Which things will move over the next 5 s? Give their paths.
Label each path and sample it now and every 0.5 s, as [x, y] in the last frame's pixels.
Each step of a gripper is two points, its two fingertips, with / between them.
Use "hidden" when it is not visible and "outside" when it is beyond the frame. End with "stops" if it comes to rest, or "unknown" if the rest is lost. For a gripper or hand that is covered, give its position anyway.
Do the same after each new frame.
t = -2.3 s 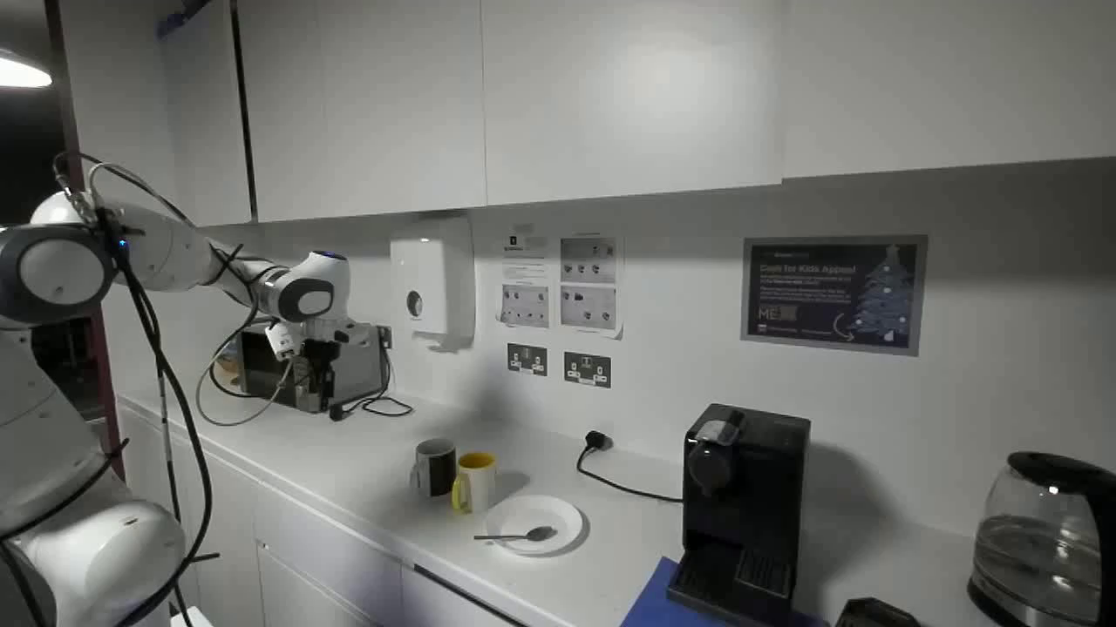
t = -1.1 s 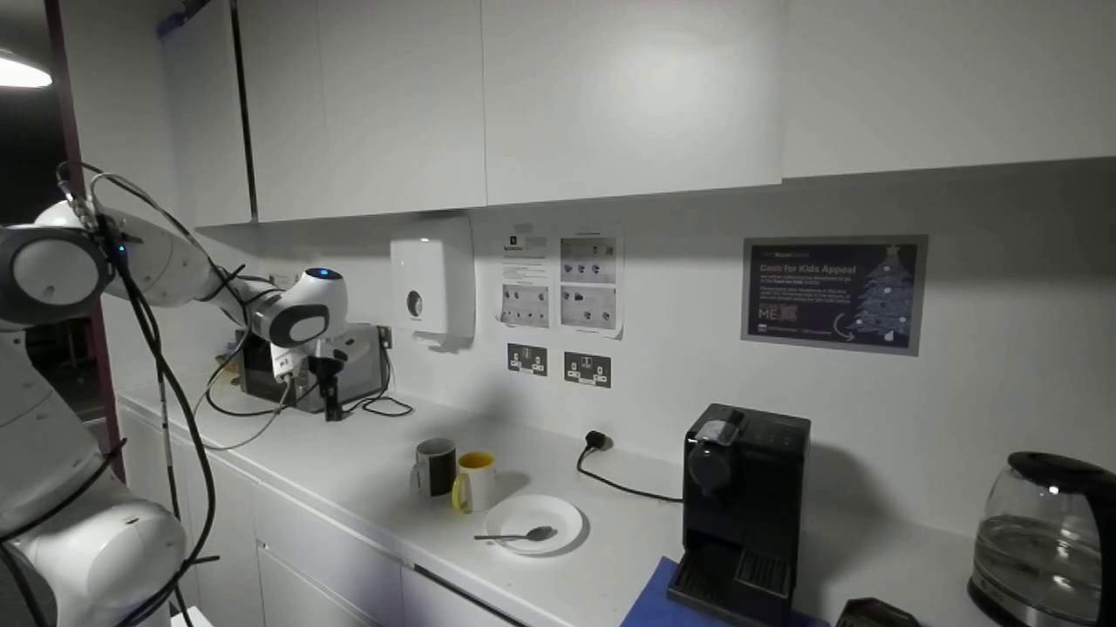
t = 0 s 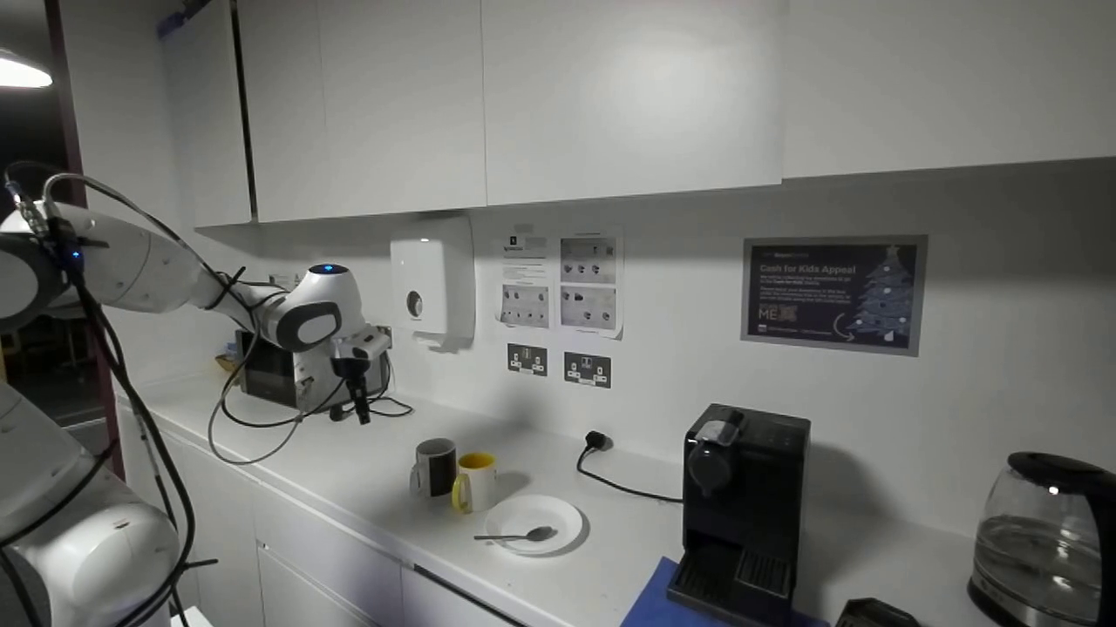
gripper: [367, 422]/[361, 400] [382, 425]/[374, 407] [396, 429]/[385, 413] [407, 429]/[394, 413] [407, 431]/[392, 416] [428, 435]/[405, 426] [449, 446]/[422, 437] [461, 465]/[433, 455] [467, 472]/[438, 463] stops

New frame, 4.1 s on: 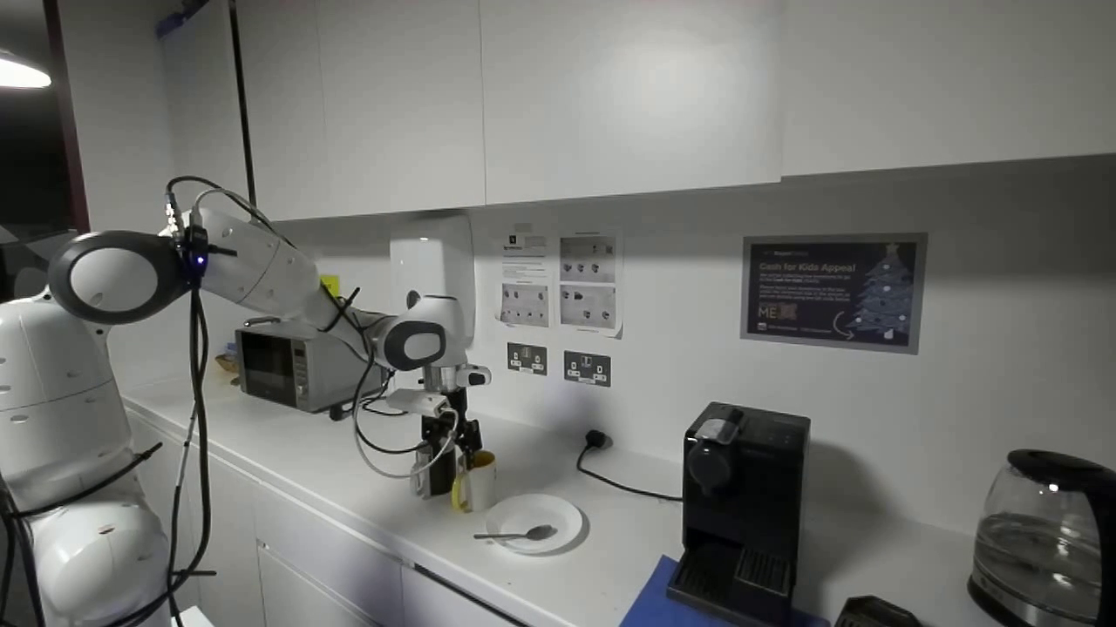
white mug with yellow handle: [474, 482] [474, 482] [474, 482] [474, 482] [475, 482] [478, 482] [482, 478] [487, 459] [490, 440] [479, 424] [460, 421]
gripper: [469, 472]/[439, 463] [471, 473]/[441, 465] [474, 479]/[444, 470] [479, 479]/[449, 471] [478, 484]/[453, 477] [469, 488]/[462, 486] [471, 483]/[465, 482] [477, 462]/[471, 461] [479, 443]/[473, 443] [465, 425]/[459, 427] [447, 419]/[441, 422]

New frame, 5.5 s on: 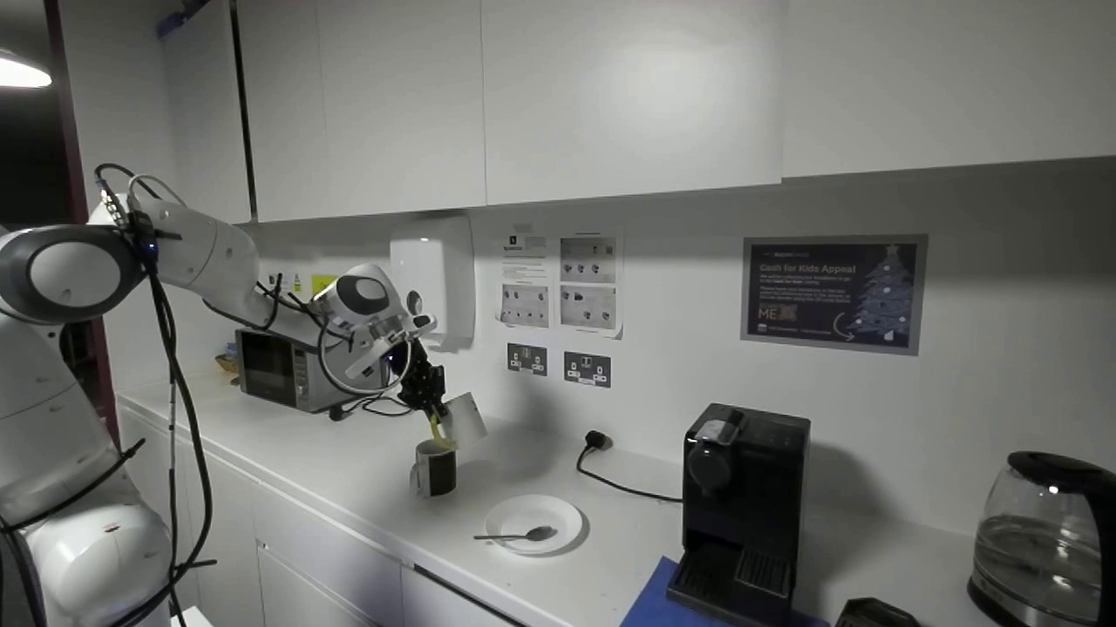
gripper: [445, 420]/[440, 423] [447, 417]/[442, 420] [440, 413]/[436, 417] [436, 409]/[432, 414] [433, 407]/[429, 413] [430, 409]/[427, 415] [426, 409]/[423, 415] [428, 409]/[425, 415] stops

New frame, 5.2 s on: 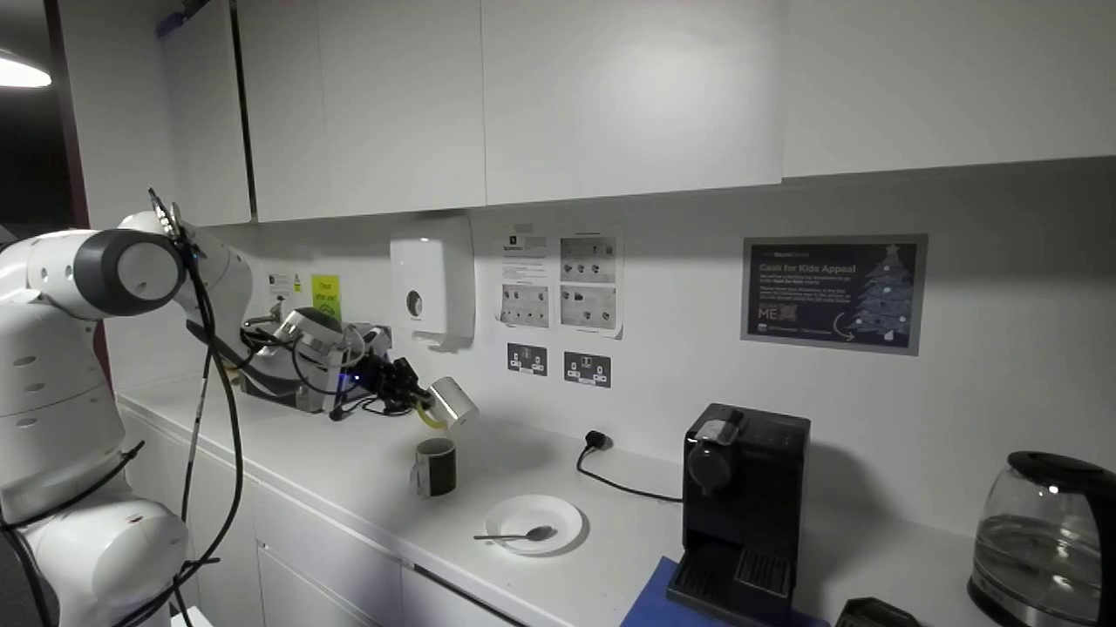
white mug with yellow handle: [450, 404] [448, 405] [450, 405] [457, 412] [462, 427] [465, 443] [475, 455] [478, 468] [479, 474] stops
gripper: [431, 400]/[429, 407] [428, 401]/[426, 408] [433, 400]/[431, 406] [443, 404]/[440, 408] [452, 422]/[447, 424] [457, 437]/[451, 437] [467, 450]/[461, 450] [469, 464]/[463, 464] [471, 473]/[465, 473] [475, 475]/[464, 475] [481, 476]/[452, 475]

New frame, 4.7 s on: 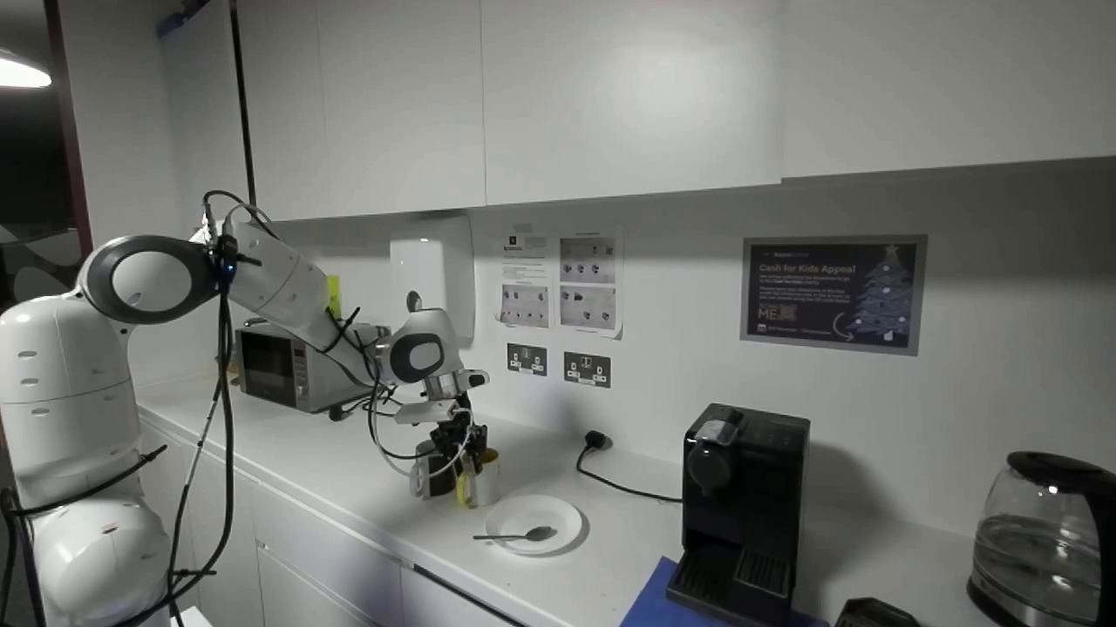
white mug with yellow handle: [480, 477] [480, 477] [480, 477] [480, 477] [480, 477] [480, 477] [484, 476] [485, 474] [488, 474] [485, 459] [481, 442]
gripper: [478, 474]/[461, 474] [479, 477]/[446, 474] [478, 476]/[447, 469] [480, 478]/[448, 470] [482, 482]/[449, 475] [485, 477]/[453, 471] [484, 478]/[462, 474] [477, 478]/[471, 477] [481, 479]/[474, 478] [483, 471]/[477, 471] [479, 446]/[473, 447]

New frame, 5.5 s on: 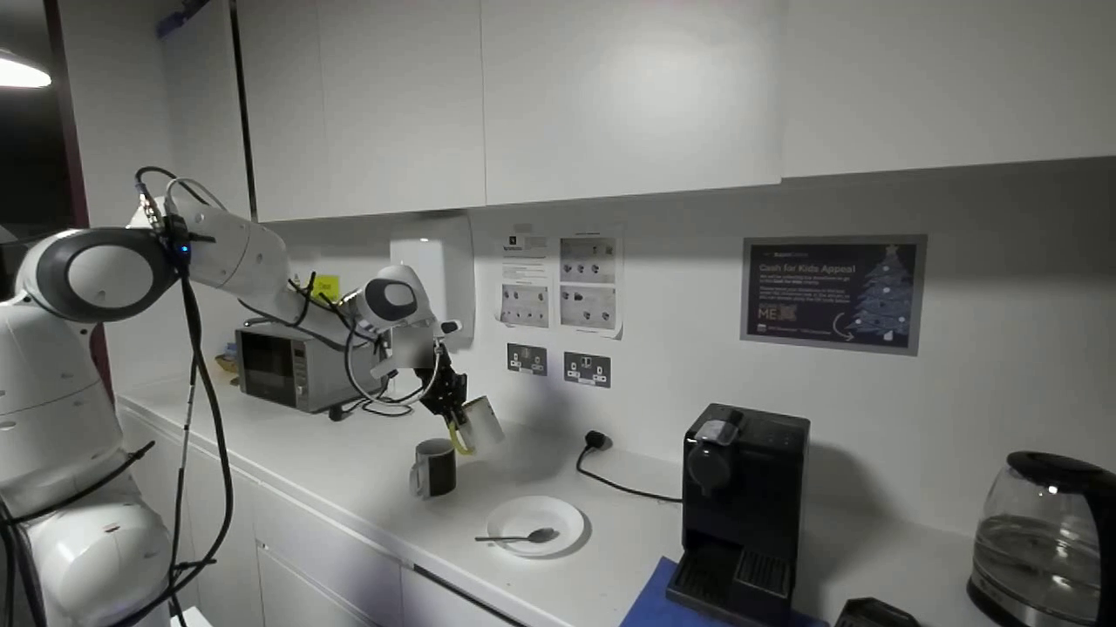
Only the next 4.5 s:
white mug with yellow handle: [478, 427] [463, 422] [454, 418] [449, 417] [451, 419] [453, 418] stops
gripper: [464, 428]/[458, 430] [447, 421]/[442, 425] [433, 415]/[429, 420] [431, 416]/[427, 422] [436, 420]/[432, 426] [437, 419]/[434, 426] [437, 413]/[435, 420] stops

